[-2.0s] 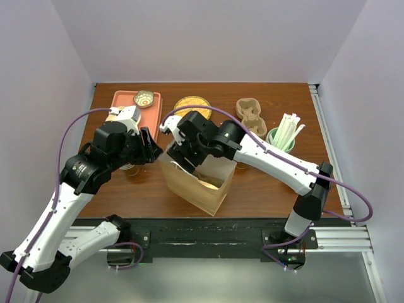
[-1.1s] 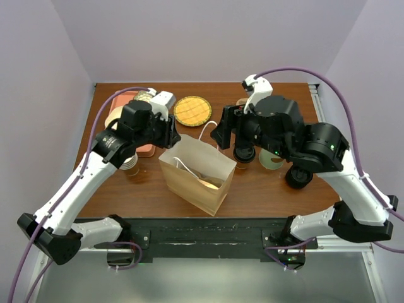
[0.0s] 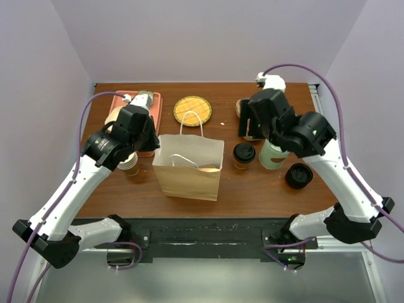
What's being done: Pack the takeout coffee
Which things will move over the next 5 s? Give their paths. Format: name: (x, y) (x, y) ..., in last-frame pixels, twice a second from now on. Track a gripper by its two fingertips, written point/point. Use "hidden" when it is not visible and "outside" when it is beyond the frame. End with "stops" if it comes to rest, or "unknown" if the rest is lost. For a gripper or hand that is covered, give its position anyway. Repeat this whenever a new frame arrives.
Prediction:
coffee cup with black lid: (243, 156) (243, 156) (243, 156) (243, 156) (244, 154) (244, 153) (244, 153) (244, 153) (243, 154) (243, 152) (242, 147)
robot's left gripper: (158, 140)/(158, 140) (153, 145)/(164, 145) (154, 148)/(165, 149) (150, 148)/(163, 149) (151, 148)/(163, 149) (152, 146)/(164, 147) (152, 146)/(164, 148) (152, 147)/(164, 148) (150, 147)/(162, 148) (150, 147)/(162, 149) (153, 145)/(159, 146)
robot's right gripper: (240, 125)/(261, 125) (245, 130)/(264, 129) (235, 142)/(252, 139) (233, 149)/(250, 144) (236, 151)/(253, 145) (236, 150)/(255, 143) (236, 150)/(254, 143) (236, 152)/(254, 144) (235, 152)/(252, 145) (236, 152)/(251, 145) (236, 145)/(251, 140)

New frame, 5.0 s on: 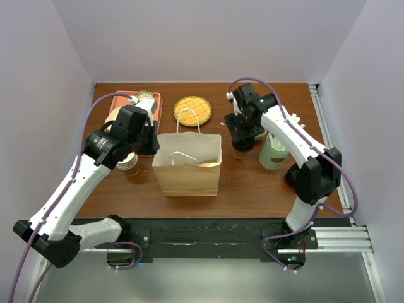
brown paper bag: (187, 163) (193, 159) (195, 160) (197, 160) (198, 161) (197, 162) (195, 164) (196, 166) (195, 169) stops
coffee cup with black lid: (242, 147) (219, 108) (202, 126) (190, 136) hidden hidden hidden hidden hidden hidden hidden
cardboard cup carrier: (189, 175) (193, 166) (194, 166) (196, 167) (197, 166) hidden hidden hidden hidden hidden hidden
robot's left gripper: (154, 145)/(158, 146) (163, 140)/(163, 140) (165, 141)/(165, 141) (167, 145)/(167, 145) (169, 147)/(169, 147) (170, 149)/(170, 149) (168, 152)/(168, 152) (171, 154)/(171, 154) (168, 157)/(168, 157) stops
robot's right gripper: (235, 142)/(251, 137) (224, 110)/(241, 99) (211, 136)/(223, 118) (193, 145)/(203, 125) (195, 158)/(204, 137) (193, 167)/(200, 146) (200, 179)/(205, 159) (202, 172)/(206, 153) (204, 177)/(208, 159) (203, 177)/(207, 159) (200, 175)/(204, 157)

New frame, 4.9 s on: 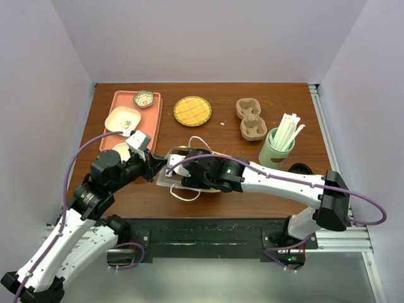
brown paper bag: (193, 169) (193, 169) (194, 170) (194, 172) (191, 168) (191, 164) (189, 160) stops
robot's right gripper: (200, 176)/(204, 158) (205, 175)/(208, 157) (209, 178)/(212, 161) (210, 179)/(213, 162) (205, 175)/(209, 157) (201, 171)/(203, 153) (202, 166)/(203, 148) (201, 162)/(203, 144) (207, 162)/(209, 145) (205, 162)/(207, 145) (203, 162)/(205, 145)

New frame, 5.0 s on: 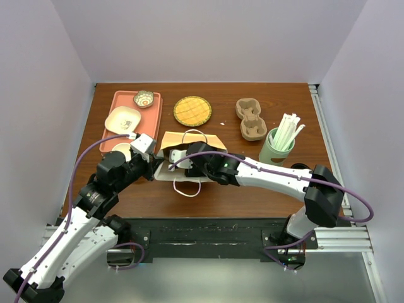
brown paper bag: (190, 157) (190, 157) (190, 157) (189, 157) (189, 158) (189, 157) (189, 154) (189, 153) stops

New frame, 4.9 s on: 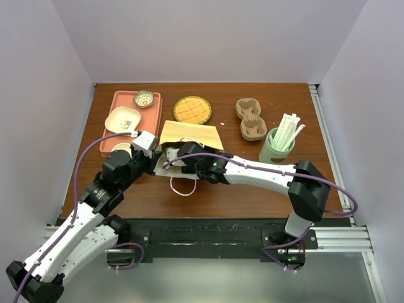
robot's right gripper: (203, 157)/(205, 141) (203, 156)/(205, 139) (204, 153)/(207, 137) (203, 155)/(206, 138) (201, 153)/(204, 137) (198, 152)/(202, 136) (198, 151)/(202, 135) (199, 153)/(204, 134) (203, 157)/(208, 136) (205, 161)/(210, 140) (206, 165)/(210, 143)

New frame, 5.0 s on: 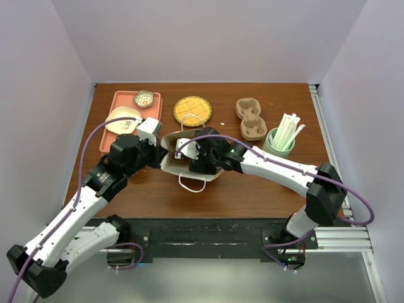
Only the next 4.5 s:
brown paper bag: (192, 155) (192, 154) (192, 154) (192, 154) (192, 151) (191, 150) (190, 148) (190, 146) stops
robot's right gripper: (206, 164)/(210, 143) (206, 166)/(209, 144) (205, 166)/(209, 143) (206, 165)/(209, 142) (205, 163)/(209, 139) (199, 162)/(203, 140) (195, 163)/(202, 146) (192, 158)/(203, 145) (190, 157)/(202, 148) (190, 155)/(204, 146)

